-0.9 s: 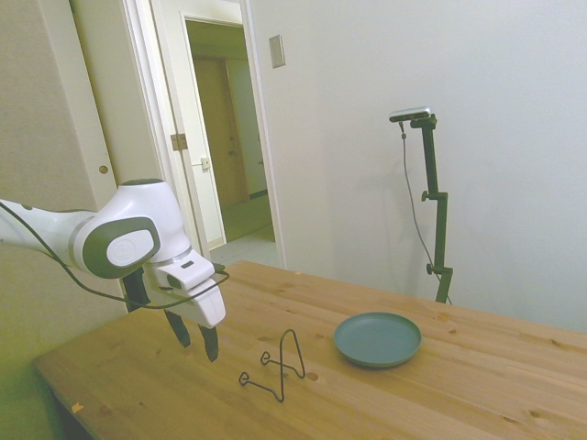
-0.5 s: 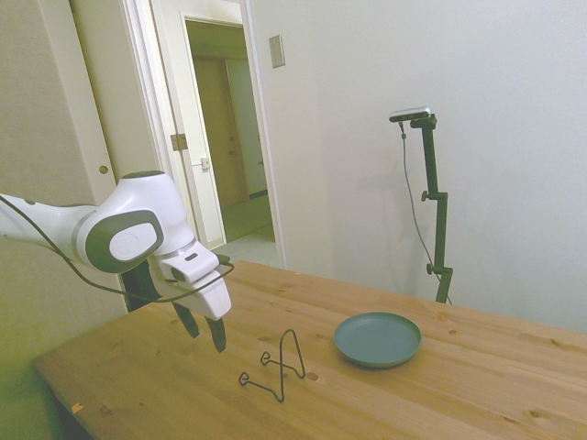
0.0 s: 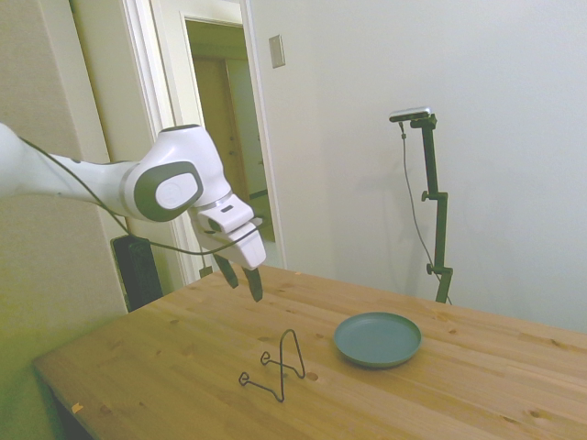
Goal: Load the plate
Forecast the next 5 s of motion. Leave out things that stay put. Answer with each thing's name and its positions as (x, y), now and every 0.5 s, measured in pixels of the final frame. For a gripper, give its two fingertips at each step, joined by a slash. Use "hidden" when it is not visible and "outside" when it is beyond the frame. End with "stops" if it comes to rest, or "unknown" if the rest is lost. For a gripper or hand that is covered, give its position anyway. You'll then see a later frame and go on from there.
teal plate: (377, 340) (377, 340) (377, 340) (377, 340) (377, 340) (377, 340) (377, 340) (376, 340) (373, 338) (371, 337) (365, 324)
gripper: (258, 296)/(237, 284) (325, 282)/(301, 270) (389, 299)/(359, 286) (417, 317)/(387, 299) (456, 349)/(418, 325) (434, 352)/(401, 329) (419, 358)/(389, 333) (410, 362)/(382, 335) (408, 361)/(384, 338) (403, 358)/(390, 346) (398, 351)/(397, 351)

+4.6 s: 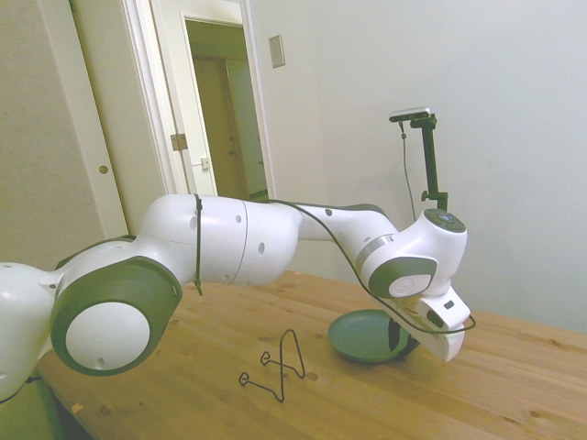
teal plate: (371, 336) (364, 320) (358, 304) (306, 276) (255, 248) (261, 274) (270, 305) (273, 326) (272, 334) (271, 339) (270, 342)
gripper: (401, 357)/(392, 348) (397, 349)/(397, 349) (383, 311)/(383, 311) (323, 246)/(323, 246) (279, 236)/(279, 236) (281, 248)/(281, 248) (278, 273)/(278, 273) (278, 298)/(278, 298) (270, 308)/(270, 308) (271, 311)/(271, 311) (271, 303)/(266, 306)

